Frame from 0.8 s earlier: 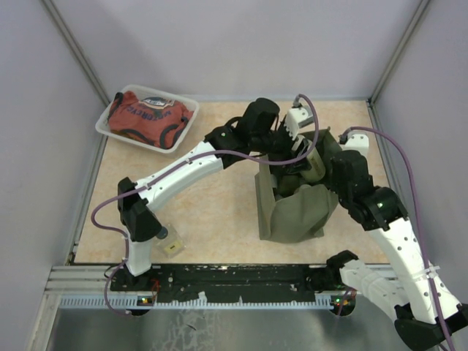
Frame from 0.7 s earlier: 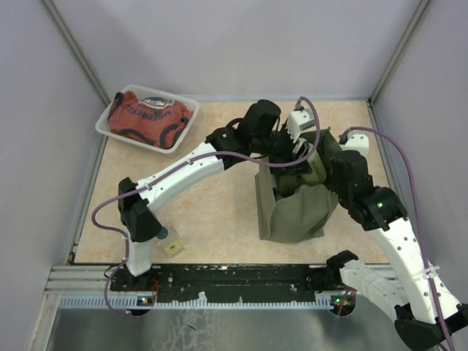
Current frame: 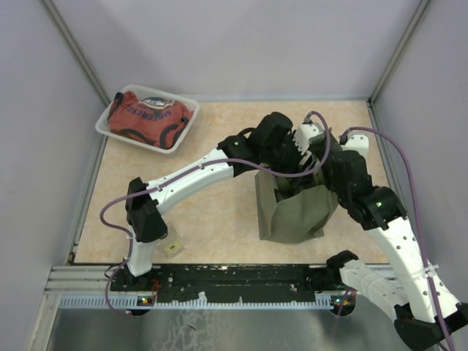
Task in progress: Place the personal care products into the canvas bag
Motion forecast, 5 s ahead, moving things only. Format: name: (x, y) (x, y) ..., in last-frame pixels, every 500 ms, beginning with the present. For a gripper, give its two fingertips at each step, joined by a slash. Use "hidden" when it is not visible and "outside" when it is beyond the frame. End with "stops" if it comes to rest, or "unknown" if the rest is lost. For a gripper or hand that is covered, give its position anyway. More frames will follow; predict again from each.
olive-beige bottle: (312, 178) (308, 180) hidden hidden (294, 184) stops
clear bottle with yellow label: (169, 241) (169, 241) (169, 241) (169, 241) (169, 241) (169, 241) (167, 245) (168, 248) (198, 222) (231, 176) (250, 151)
robot's left gripper: (305, 166)/(314, 183) (312, 174)/(320, 189) (307, 187)/(315, 202) (304, 182)/(315, 203) (271, 158)/(289, 181) (181, 211)/(209, 216) (156, 233)/(185, 232) (163, 239)/(174, 239) (181, 222)/(195, 224) (220, 169)/(234, 175) (230, 134)/(243, 145)

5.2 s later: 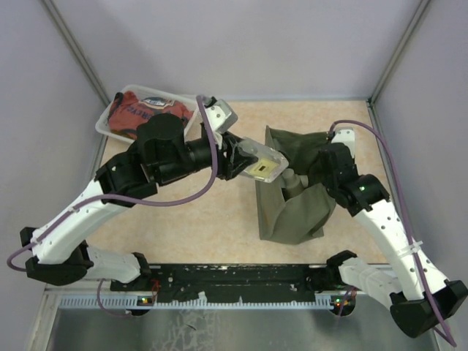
clear bottle with yellow label: (260, 160) (285, 155) (285, 156) (285, 151) (287, 154) (291, 159) (292, 163) stops
robot's left gripper: (246, 142)/(257, 156) (278, 135)/(287, 149) (284, 126)/(294, 139) (277, 129)/(287, 139) (286, 134)/(295, 145) (292, 139)/(299, 157) (287, 131)/(299, 156) (237, 124)/(258, 147) (211, 145)/(236, 159) (192, 147)/(220, 153) unknown
robot's right gripper: (339, 172)/(340, 172) (340, 173)/(340, 173) (340, 173)/(340, 173) (340, 172)/(340, 172) (339, 172)/(339, 172) (338, 172)/(339, 172) (337, 172)/(338, 172) (337, 171)/(338, 171) (326, 162)/(359, 162) (326, 151)/(360, 153) unknown

